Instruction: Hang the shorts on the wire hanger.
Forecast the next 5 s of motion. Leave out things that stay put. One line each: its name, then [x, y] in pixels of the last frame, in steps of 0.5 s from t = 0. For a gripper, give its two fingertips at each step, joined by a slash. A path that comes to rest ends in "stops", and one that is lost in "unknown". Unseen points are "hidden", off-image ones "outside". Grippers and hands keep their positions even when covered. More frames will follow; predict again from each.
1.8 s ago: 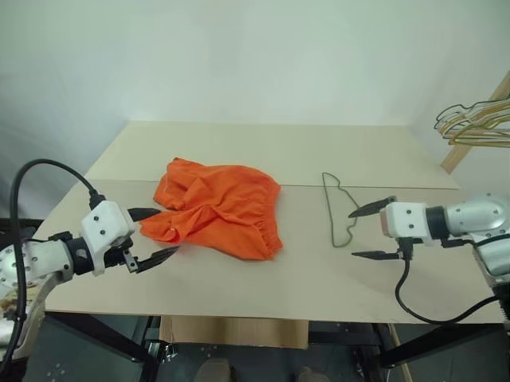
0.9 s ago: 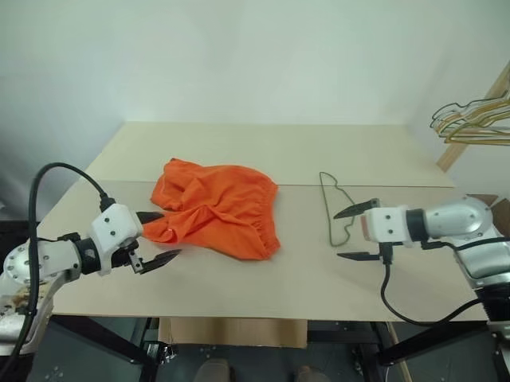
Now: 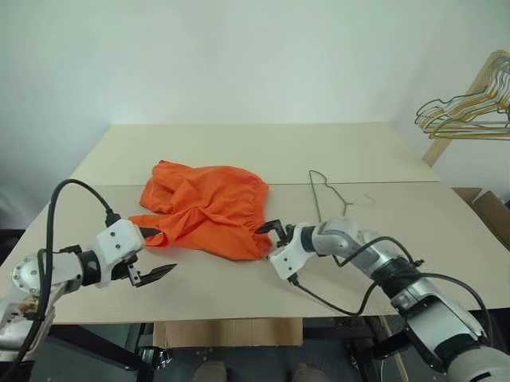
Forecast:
orange shorts: [208, 210] [208, 210] [206, 211] [203, 211] [213, 220] [225, 238] [221, 173] [218, 153] [223, 198] [230, 240] [231, 252]
green wire hanger: [331, 205] [331, 205] [330, 205] [327, 204] [328, 204] [329, 205] [331, 203] [322, 201] [315, 201] stops
left gripper: [162, 232]/[178, 264] [159, 219]/[175, 244] [166, 217]/[186, 237] [177, 226]/[187, 235] [166, 246]/[168, 248] [154, 275]/[156, 277] [144, 152]/[145, 155] [145, 129]/[146, 134] [161, 219]/[162, 226] [179, 296]/[180, 303] [175, 303]/[172, 337]
right gripper: [254, 232]/[266, 257] [258, 242]/[263, 252] [260, 246]/[262, 251] [260, 247]/[262, 251] [282, 244]/[283, 248] [302, 258]/[302, 263] [306, 155]/[306, 160] [303, 136]/[303, 140] [301, 205]/[303, 209] [305, 256]/[307, 260] [321, 250]/[328, 270]

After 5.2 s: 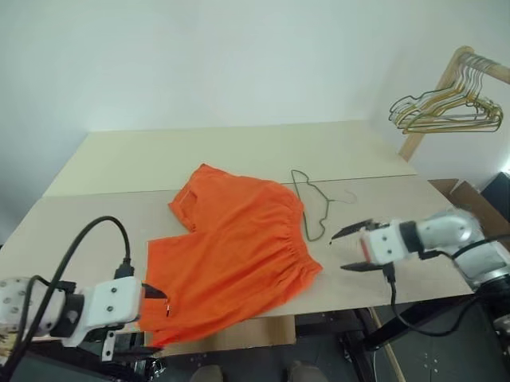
green wire hanger: [317, 203] [323, 201] [322, 201] [331, 204] [331, 204] [331, 204] [330, 204] [328, 206] [335, 175] [305, 151] [268, 139]
left gripper: [168, 297]/[163, 349] [169, 247]/[175, 292] [181, 233]/[187, 277] [184, 235]/[190, 278] [187, 231]/[194, 274] [203, 231]/[210, 277] [222, 236]/[228, 284] [223, 242]/[228, 289] [228, 198]/[245, 222] [234, 167]/[248, 173] [233, 147]/[240, 151]
right gripper: [331, 238]/[339, 267] [310, 213]/[319, 225] [323, 220]/[331, 232] [343, 227]/[347, 232] [315, 231]/[318, 236] [315, 230]/[318, 234] [320, 228]/[323, 232] [330, 229]/[332, 233] [332, 206]/[334, 211] [313, 193]/[313, 197] [288, 191]/[287, 195]

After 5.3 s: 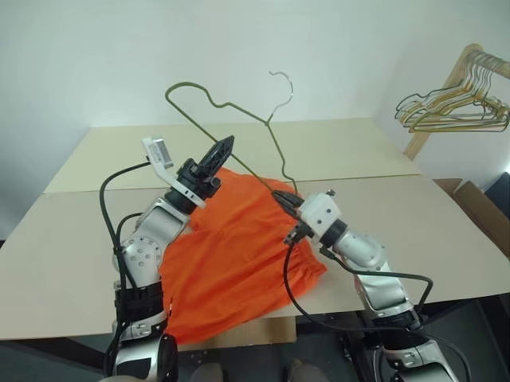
orange shorts: [231, 252] [231, 252] [231, 252] [231, 252] [231, 252] [231, 252] [234, 251] [231, 253] [228, 254] [225, 256] [219, 258]
green wire hanger: [245, 132] [236, 125] [226, 115] [225, 114] [228, 117] [230, 117] [293, 159] [342, 213] [363, 245] [356, 251] [343, 253]
left gripper: [233, 135]/[234, 138] [218, 131]/[219, 134] [202, 124]/[204, 127] [199, 124]/[201, 127] [202, 127]/[204, 131] [204, 135]/[206, 143] [219, 198]/[229, 220] [230, 224]/[238, 257] [236, 233]/[242, 272] [238, 233]/[243, 272] [241, 233]/[246, 271]
right gripper: [273, 190]/[271, 193] [284, 194]/[284, 199] [297, 199]/[300, 207] [283, 208]/[288, 218] [268, 213]/[271, 220] [268, 211]/[268, 215] [316, 230]/[316, 233] [364, 266]/[365, 269] [386, 289]/[387, 292] [380, 298]/[381, 301] [369, 299]/[370, 303]

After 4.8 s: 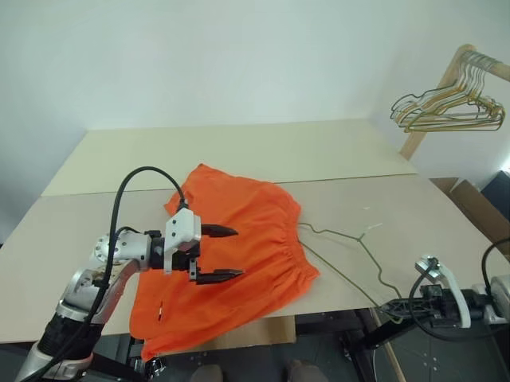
orange shorts: [222, 257] [214, 259] [218, 257] [221, 253] [225, 249] [228, 245] [226, 245] [220, 251] [215, 255] [211, 257] [209, 258]
green wire hanger: [353, 258] [328, 245] [316, 230] [311, 220] [308, 209] [302, 196] [285, 182] [269, 187] [264, 193] stops
left gripper: [239, 233]/[244, 272] [243, 232]/[249, 270] [244, 231]/[250, 269] [244, 232]/[250, 269] [245, 232]/[251, 270] [242, 211]/[248, 249] [226, 100]/[233, 143] [235, 140]/[231, 168] [232, 159]/[231, 178] [228, 172]/[230, 184] [226, 182]/[229, 190]
right gripper: [379, 306]/[379, 310] [355, 289]/[356, 292] [338, 272]/[339, 275] [331, 262]/[332, 265] [326, 252]/[326, 255] [320, 241]/[321, 244] [315, 231]/[316, 233] [308, 228]/[309, 231] [306, 232]/[307, 235] [304, 230]/[305, 233] [305, 226]/[305, 230]

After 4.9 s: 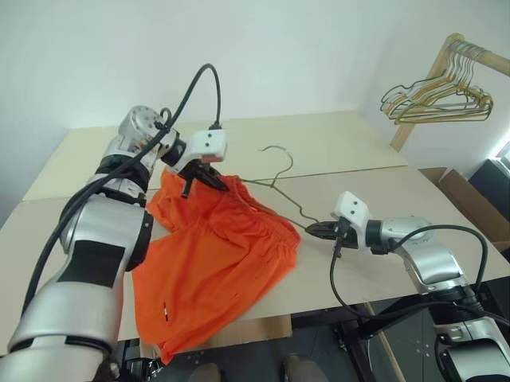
orange shorts: [209, 259] [209, 257] [207, 253] [204, 253] [205, 252] [205, 251] [228, 244] [233, 241] [235, 245] [237, 243] [248, 227]
green wire hanger: [260, 193] [260, 189] [255, 172] [254, 172] [253, 170] [254, 169] [244, 175] [244, 172] [237, 181] [237, 187] [242, 174]
left gripper: [226, 183]/[229, 190] [225, 180]/[228, 187] [218, 168]/[222, 174] [216, 167]/[219, 174] [215, 166]/[219, 173] [216, 165]/[219, 172] [206, 167]/[210, 174] [206, 165]/[210, 172] [198, 172]/[201, 179] [194, 174]/[198, 181] [200, 167]/[202, 173]
right gripper: [304, 228]/[305, 231] [307, 216]/[302, 226] [351, 203]/[336, 215] [315, 237]/[304, 248] [289, 242]/[280, 250] [282, 241]/[280, 244] [308, 224]/[308, 227] [315, 220]/[314, 224] [315, 218]/[314, 221] [319, 205]/[318, 208] [313, 169]/[312, 173]

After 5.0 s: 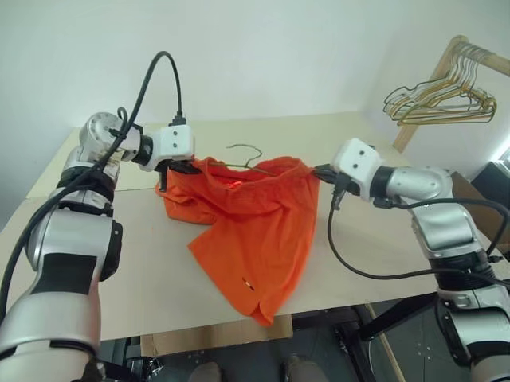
orange shorts: [248, 227] [252, 229] [255, 234] [257, 235] [260, 237] [281, 223] [281, 212] [278, 213] stops
green wire hanger: [242, 174] [249, 176] [250, 181] [254, 181] [257, 181] [292, 157] [307, 139] [304, 143] [304, 148] stops
left gripper: [200, 167]/[202, 173] [207, 172]/[210, 178] [210, 174]/[213, 181] [214, 173]/[216, 182] [218, 170]/[220, 181] [204, 134]/[210, 171] [217, 146]/[222, 176] [212, 155]/[216, 165] [204, 158]/[207, 161] [198, 163]/[201, 172] [194, 166]/[196, 185]
right gripper: [313, 169]/[312, 173] [295, 173]/[293, 177] [296, 177]/[292, 195] [296, 182]/[292, 194] [296, 186]/[293, 193] [331, 174]/[326, 181] [348, 160]/[343, 169] [345, 163]/[339, 172] [345, 167]/[339, 176] stops

